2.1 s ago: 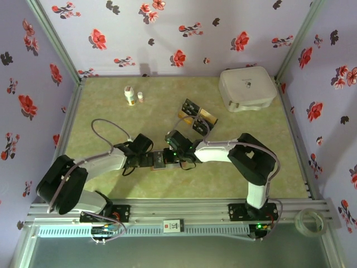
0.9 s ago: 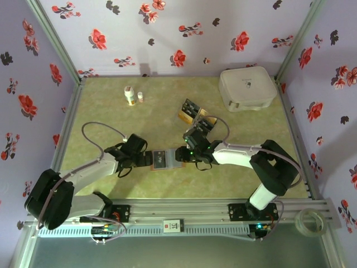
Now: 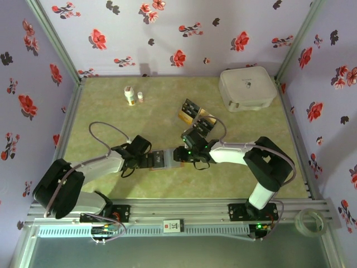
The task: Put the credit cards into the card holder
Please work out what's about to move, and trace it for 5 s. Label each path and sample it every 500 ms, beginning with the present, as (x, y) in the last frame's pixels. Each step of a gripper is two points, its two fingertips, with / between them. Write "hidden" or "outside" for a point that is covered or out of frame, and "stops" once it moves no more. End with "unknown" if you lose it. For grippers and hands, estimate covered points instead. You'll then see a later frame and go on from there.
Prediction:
tan card holder: (166, 159) (166, 159) (166, 159) (166, 159) (166, 159) (166, 159) (163, 159) (158, 160) stops
black credit card: (158, 159) (158, 159) (158, 159) (158, 159) (158, 159) (158, 159) (155, 160) (150, 161) hidden hidden hidden
robot's left gripper: (130, 162)/(150, 160) (130, 162)/(150, 160) (130, 162)/(150, 160) (130, 162)/(150, 160) (130, 162)/(150, 160) (130, 162)/(150, 160) (127, 160)/(147, 157) (118, 159)/(138, 155) (117, 161)/(137, 156) (116, 160)/(136, 156) (121, 160)/(140, 156)
robot's right gripper: (176, 156)/(182, 157) (172, 157)/(178, 157) (175, 156)/(181, 156) (174, 155)/(181, 155) (173, 156)/(180, 156) (167, 158)/(173, 158) (160, 156)/(166, 156) (150, 157)/(156, 158) (144, 154)/(152, 155) (152, 141)/(160, 142) (174, 146)/(182, 146)

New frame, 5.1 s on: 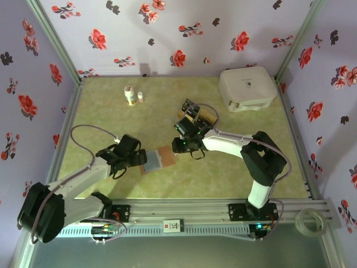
tan card holder: (157, 160) (163, 158) stops
black credit card: (201, 128) (201, 128) hidden (201, 128) (201, 128) (201, 128) (200, 128) (200, 127) (199, 126) (192, 131) (178, 143)
robot's left gripper: (121, 160)/(141, 156) (124, 159)/(144, 156) (130, 159)/(149, 156) (131, 157)/(150, 154) (131, 155)/(151, 153) (131, 156)/(150, 154) (131, 156)/(150, 154) (131, 156)/(150, 154) (130, 156)/(150, 154) (130, 156)/(149, 155) (133, 159)/(153, 159)
robot's right gripper: (176, 148)/(182, 147) (188, 150)/(188, 150) (189, 132)/(203, 131) (192, 118)/(212, 113) (199, 125)/(205, 122) (200, 127)/(205, 125) (201, 127)/(204, 126) (200, 127)/(200, 127) (201, 127)/(201, 127) (198, 123)/(199, 123) (182, 144)/(182, 144)

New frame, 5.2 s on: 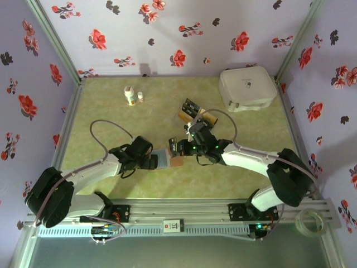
black credit card: (173, 147) (173, 150) (173, 153) (171, 151) (168, 150) (167, 151) (167, 151) (167, 152) (166, 152) stops
robot's right gripper: (177, 147)/(177, 147) (176, 151)/(176, 151) (177, 153)/(177, 153) (176, 152)/(176, 152) (171, 149)/(171, 149) (172, 151)/(172, 151) (171, 151)/(171, 151) (171, 152)/(171, 152) (171, 152)/(171, 152) (170, 153)/(170, 153) (171, 156)/(171, 156)

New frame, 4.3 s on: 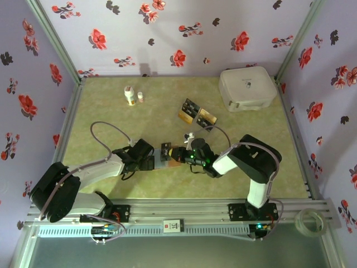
robot's left gripper: (129, 162)/(149, 162) (129, 162)/(149, 162) (129, 162)/(149, 162) (129, 162)/(149, 162) (129, 162)/(149, 162) (129, 162)/(149, 161) (129, 162)/(149, 161) (123, 160)/(143, 157) (123, 160)/(143, 157) (123, 164)/(142, 162) (124, 163)/(144, 162)

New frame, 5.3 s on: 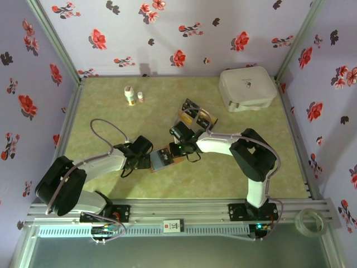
black credit card: (166, 157) (162, 158) (159, 159) (157, 160) stops
robot's left gripper: (124, 163)/(144, 162) (125, 162)/(144, 162) (125, 162)/(144, 162) (122, 163)/(142, 161) (121, 164)/(141, 161) (123, 164)/(143, 161) (123, 164)/(143, 161) (122, 163)/(142, 160) (128, 156)/(147, 152) (135, 159)/(153, 155) (140, 160)/(158, 156)
robot's right gripper: (173, 153)/(173, 153) (169, 155)/(169, 155) (165, 157)/(165, 157) (163, 155)/(163, 155) (164, 154)/(164, 154) (162, 154)/(162, 154) (160, 156)/(160, 156) (157, 153)/(162, 152) (178, 143)/(188, 142) (184, 147)/(187, 147) (187, 151)/(187, 151)

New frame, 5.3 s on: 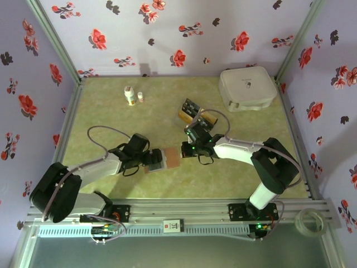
tan card holder: (162, 160) (162, 160) (163, 158) (168, 158) stops
robot's left gripper: (141, 160)/(159, 156) (144, 158)/(162, 155) (146, 154)/(163, 150) (158, 150)/(174, 147) (169, 153)/(185, 151) (169, 154)/(185, 152) (157, 137)/(173, 132) (132, 139)/(149, 132) (133, 145)/(151, 139) (141, 147)/(159, 146) (146, 148)/(165, 149)
robot's right gripper: (184, 151)/(184, 151) (182, 151)/(182, 151) (181, 151)/(181, 151) (180, 151)/(181, 151) (191, 150)/(197, 151) (196, 149)/(202, 150) (184, 152)/(185, 152) (163, 157)/(163, 157) (174, 162)/(174, 162) stops

